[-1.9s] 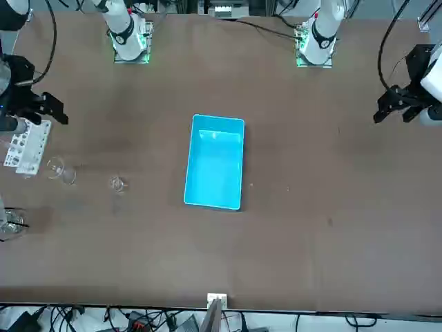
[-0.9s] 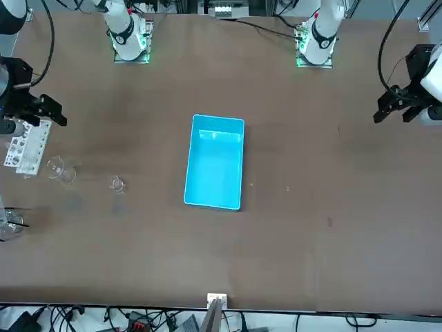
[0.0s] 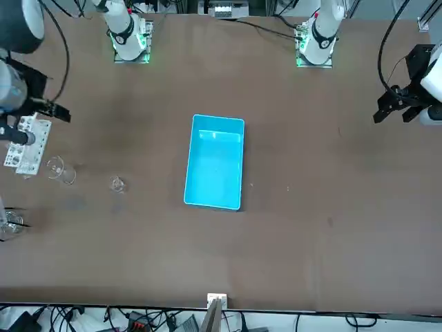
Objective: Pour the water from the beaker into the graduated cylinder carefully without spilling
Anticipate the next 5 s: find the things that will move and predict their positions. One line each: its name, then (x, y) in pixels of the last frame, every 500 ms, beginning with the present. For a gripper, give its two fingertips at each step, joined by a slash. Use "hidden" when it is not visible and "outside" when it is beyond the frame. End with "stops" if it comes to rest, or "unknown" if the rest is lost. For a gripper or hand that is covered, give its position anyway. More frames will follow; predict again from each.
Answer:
small clear glass beaker: (118, 184) (118, 184) (118, 184) (118, 184) (118, 184) (118, 184) (118, 184) (118, 184) (118, 184) (116, 181) (108, 178)
left gripper: (68, 120)/(41, 118) (85, 135)/(60, 128) (109, 154)/(92, 141) (120, 176)/(110, 155) (122, 188)/(115, 162) (123, 193)/(119, 166) (121, 194)/(120, 169) (116, 193)/(117, 169) (112, 193)/(113, 169) (110, 190)/(111, 171) (103, 187)/(105, 169)

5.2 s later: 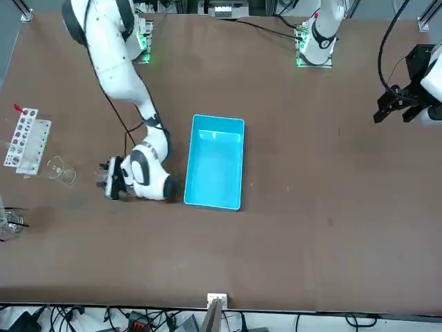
small clear glass beaker: (102, 176) hidden hidden hidden (65, 158) (62, 157) (60, 158) (61, 159) (62, 161) stops
left gripper: (97, 185)/(100, 166) (76, 187)/(77, 169) (60, 186)/(60, 168) (63, 176)/(62, 158) (63, 168)/(62, 151) (58, 167)/(58, 148) (60, 168)/(60, 149) (61, 170)/(60, 150) (62, 171)/(61, 152) (62, 172)/(62, 153) (59, 175)/(61, 155)

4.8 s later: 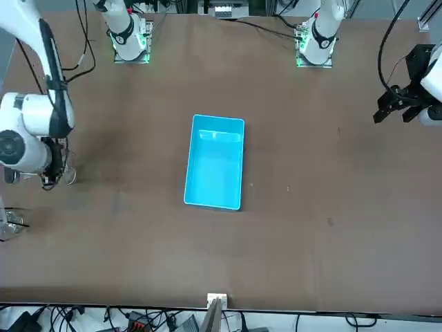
small clear glass beaker: (65, 161) hidden (70, 174) (84, 179) (98, 181) (109, 182) (114, 183) (116, 184) stops
left gripper: (61, 172)/(62, 152) (58, 178)/(60, 158) (73, 185)/(70, 166) (90, 191)/(87, 172) (97, 192)/(97, 174) (104, 192)/(106, 175) (107, 193)/(110, 173) (111, 196)/(114, 172) (119, 198)/(121, 174) (126, 199)/(123, 174) (122, 194)/(113, 172)

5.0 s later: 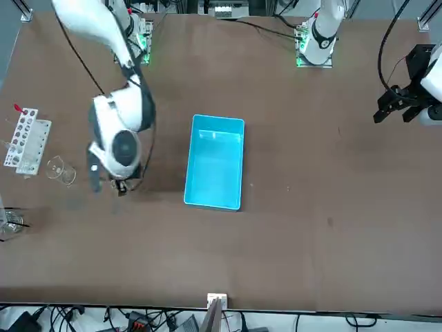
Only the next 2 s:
left gripper: (122, 194)/(113, 172) (110, 186)/(93, 169) (93, 165)/(68, 155) (79, 134)/(52, 131) (72, 119)/(45, 120)

